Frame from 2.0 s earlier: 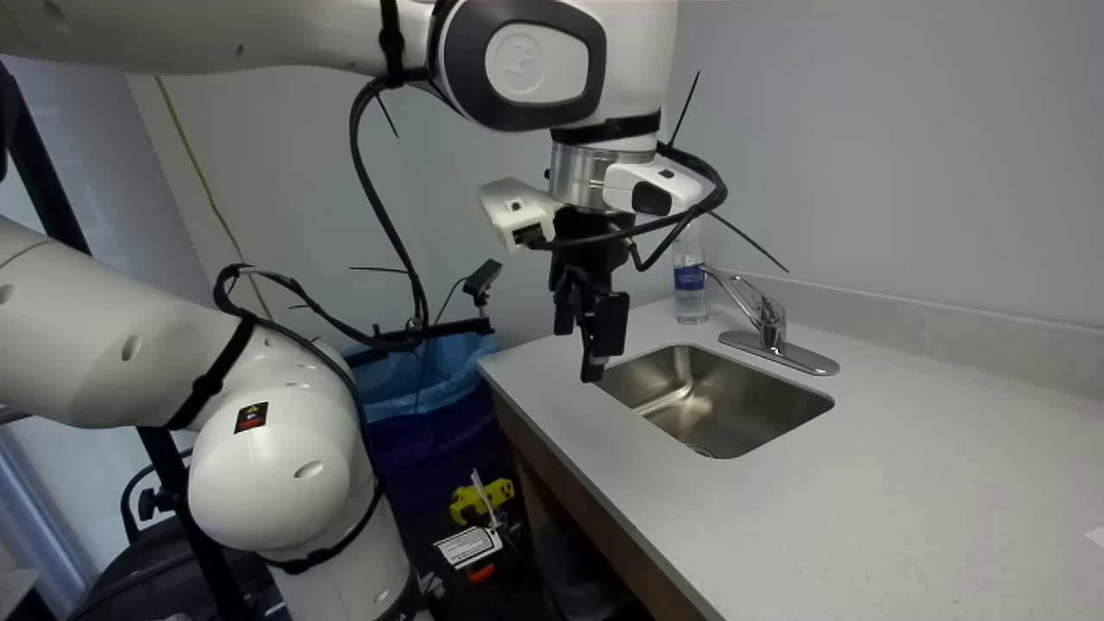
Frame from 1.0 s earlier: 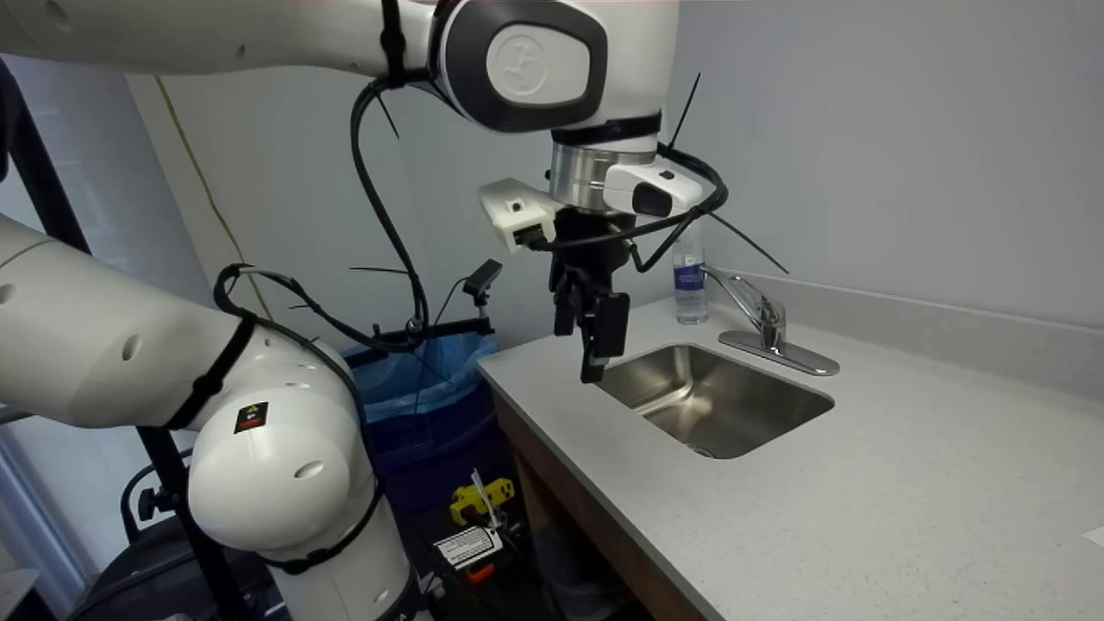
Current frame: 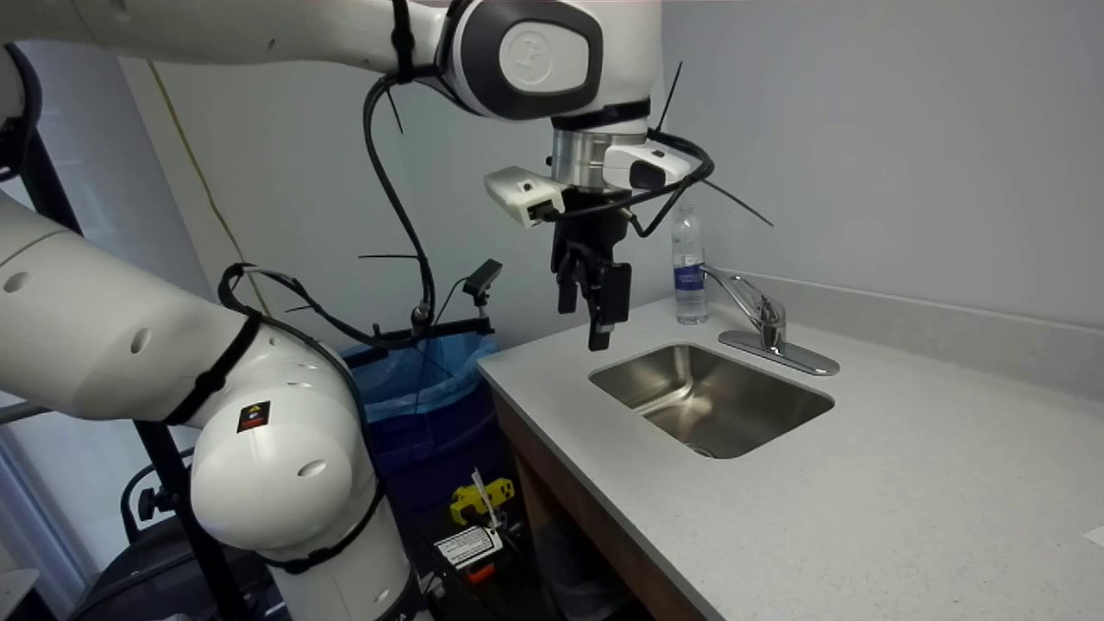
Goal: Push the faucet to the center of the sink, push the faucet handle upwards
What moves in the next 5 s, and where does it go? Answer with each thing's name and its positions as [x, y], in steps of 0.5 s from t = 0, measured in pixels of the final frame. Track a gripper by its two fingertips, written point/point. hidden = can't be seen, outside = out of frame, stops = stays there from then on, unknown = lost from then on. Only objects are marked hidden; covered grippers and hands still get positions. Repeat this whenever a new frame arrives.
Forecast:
gripper: [598, 348]/[570, 315] [636, 306]/[600, 286] [680, 267]/[638, 256] [690, 261]/[648, 252] [689, 265]/[647, 255] [684, 282]/[644, 272] [686, 262]/[647, 253] [705, 248]/[666, 240] [707, 250]/[669, 242] [715, 257]/[678, 248] [721, 243]/[685, 234]

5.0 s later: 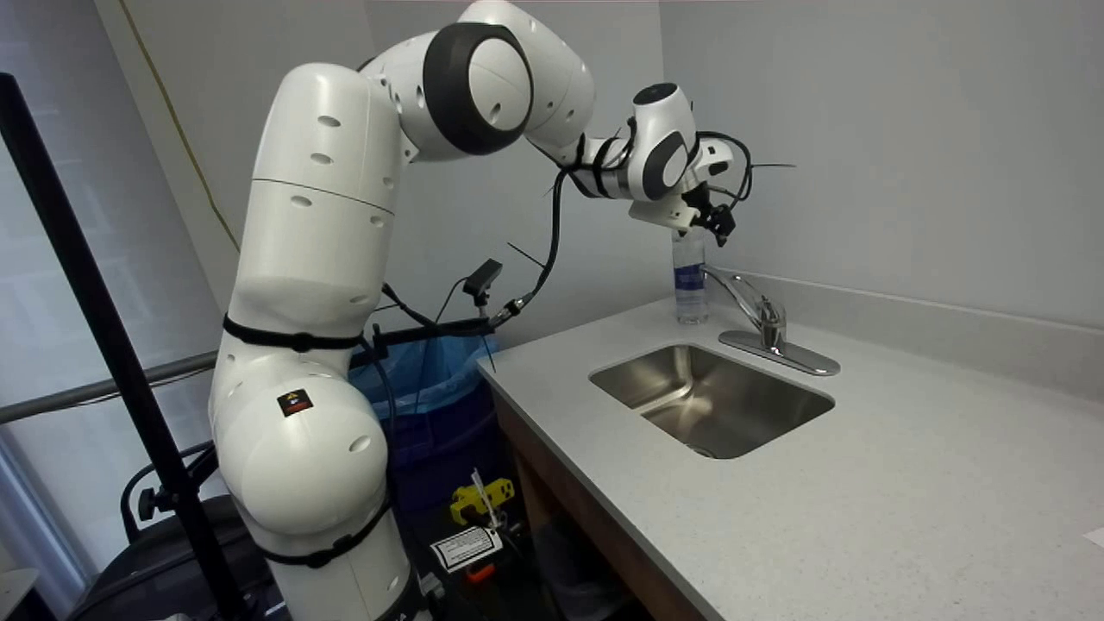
chrome faucet spout: [738, 300] [738, 300] [738, 300] [738, 300] [737, 301] [734, 301] [732, 303] [727, 304] [719, 307] stops
gripper: [721, 243]/[685, 234] [744, 246]/[708, 236] [755, 262]/[720, 252] [751, 278]/[717, 267] [749, 280]/[716, 268] [744, 283]/[711, 272] [742, 285]/[708, 274] [737, 288]/[703, 278] [729, 292]/[694, 283] [725, 296]/[689, 289] [727, 300]/[689, 294]

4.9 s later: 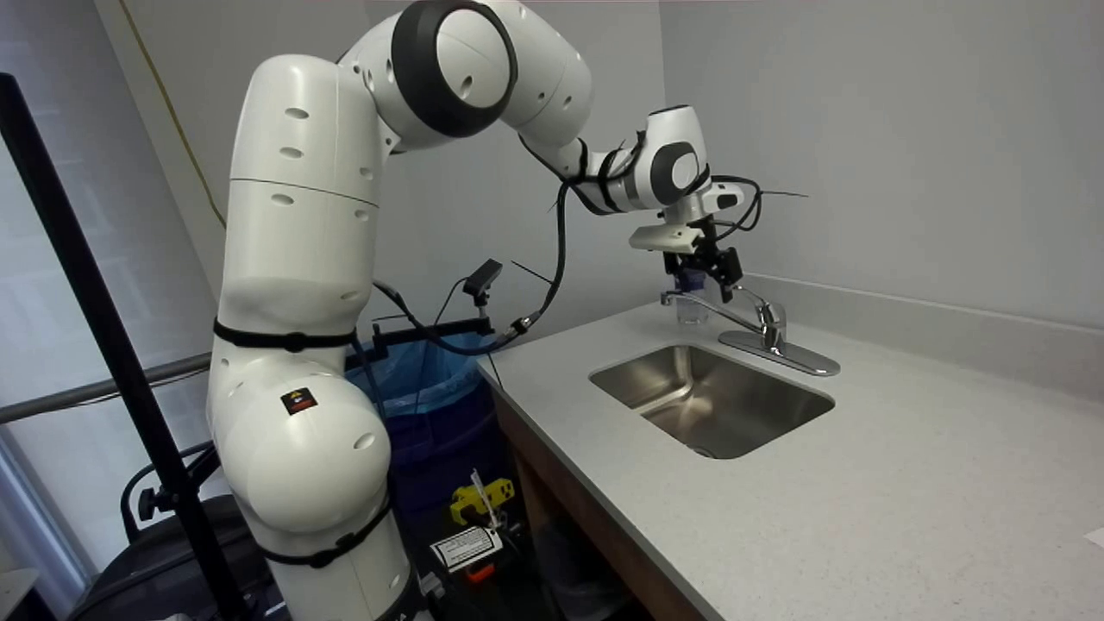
gripper: [726, 300]/[689, 293] [738, 305]/[699, 298] [770, 309]/[728, 304] [777, 314]/[734, 308] [752, 300]/[711, 296] [731, 302]/[690, 297] [724, 308]/[683, 302] [726, 309]/[684, 303] [735, 311]/[693, 305] [741, 312]/[699, 306] [745, 313]/[703, 307]

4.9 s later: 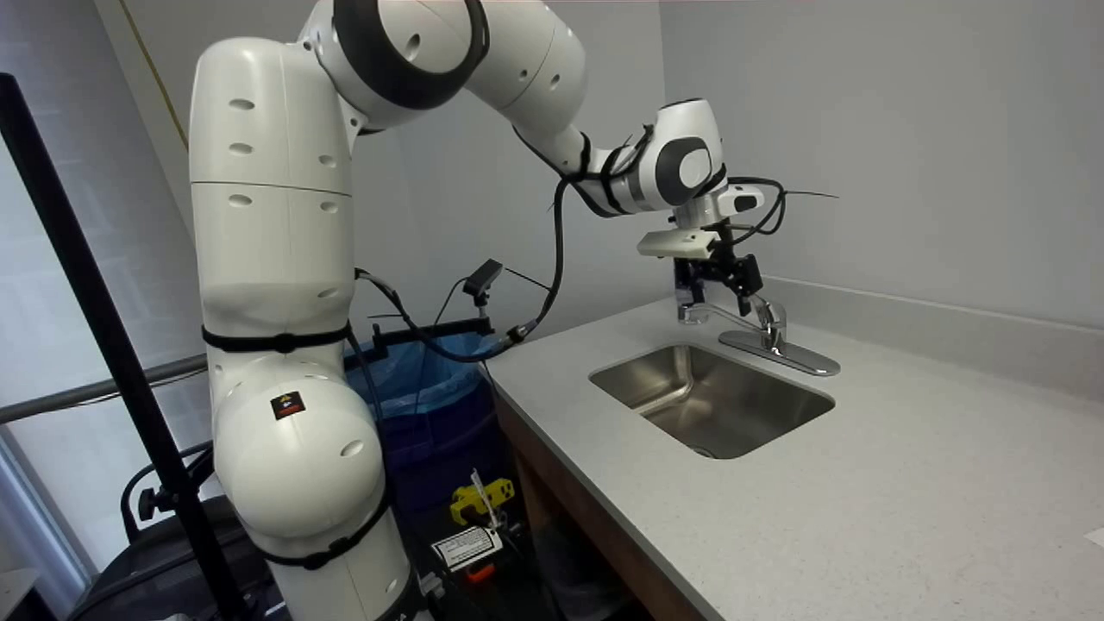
gripper: [744, 313]/[702, 306] [756, 316]/[713, 310] [747, 310]/[704, 304] [731, 292]/[703, 288] [730, 294]/[727, 294] [734, 300]/[734, 300] [734, 286]/[734, 286] [741, 260]/[740, 260] [738, 253]/[737, 253] [729, 240]/[728, 240] [728, 242]/[728, 242]

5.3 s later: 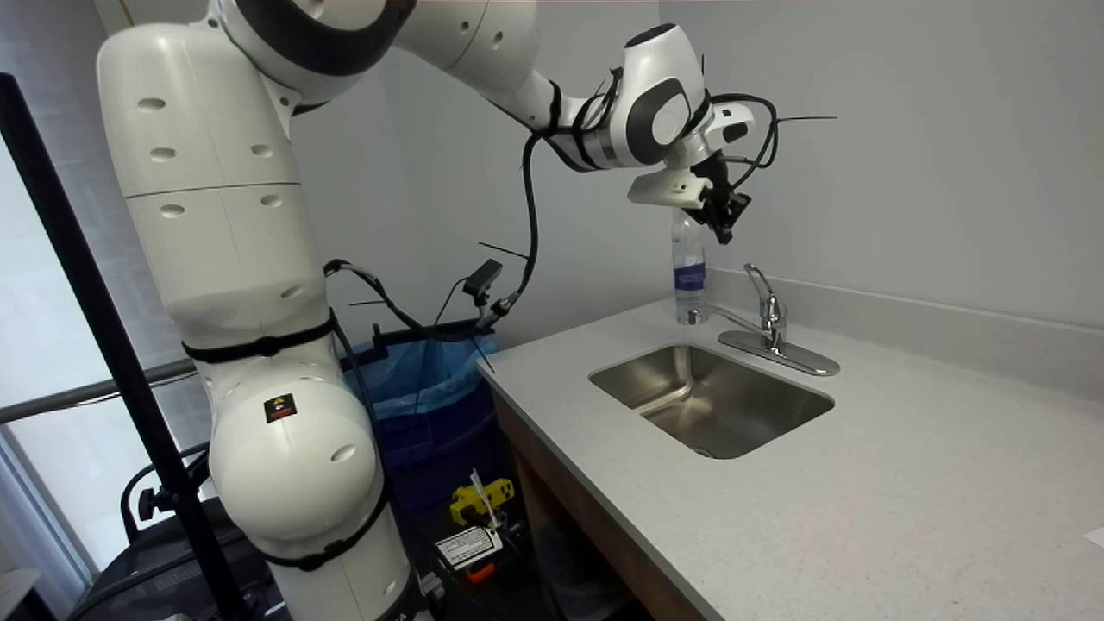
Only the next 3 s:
gripper: [726, 240]/[726, 240] [719, 228]/[717, 227] [728, 224]/[700, 220] [734, 220]/[688, 212] stops

